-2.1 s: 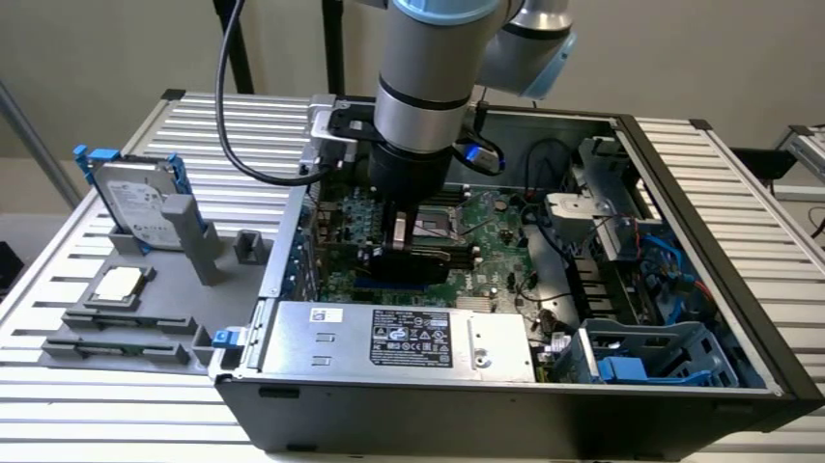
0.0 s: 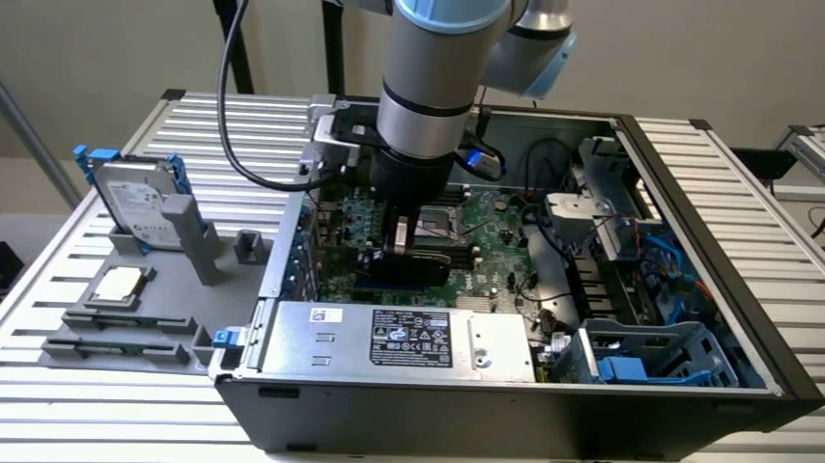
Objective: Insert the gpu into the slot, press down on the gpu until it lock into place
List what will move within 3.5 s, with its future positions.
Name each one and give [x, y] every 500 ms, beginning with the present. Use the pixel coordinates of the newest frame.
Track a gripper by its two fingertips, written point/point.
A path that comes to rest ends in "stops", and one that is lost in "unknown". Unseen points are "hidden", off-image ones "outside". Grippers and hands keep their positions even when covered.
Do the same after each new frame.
gripper: [390, 253]/[389, 263] [389, 254]/[389, 265] [389, 256]/[389, 267] [389, 256]/[388, 267] [389, 245]/[388, 260] [389, 232]/[389, 248] [389, 228]/[389, 241] [389, 234]/[389, 235]

